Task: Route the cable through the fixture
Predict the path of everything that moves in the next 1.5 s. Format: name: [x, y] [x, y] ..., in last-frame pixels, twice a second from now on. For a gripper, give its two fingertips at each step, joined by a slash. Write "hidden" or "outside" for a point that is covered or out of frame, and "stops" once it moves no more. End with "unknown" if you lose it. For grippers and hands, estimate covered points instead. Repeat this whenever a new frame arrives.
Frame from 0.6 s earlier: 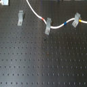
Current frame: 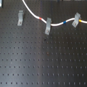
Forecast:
white cable with colored bands: [48, 24] [45, 23] [45, 21] [43, 20]
robot gripper: outside outside [19, 0]/[20, 0] [16, 2]/[17, 1]

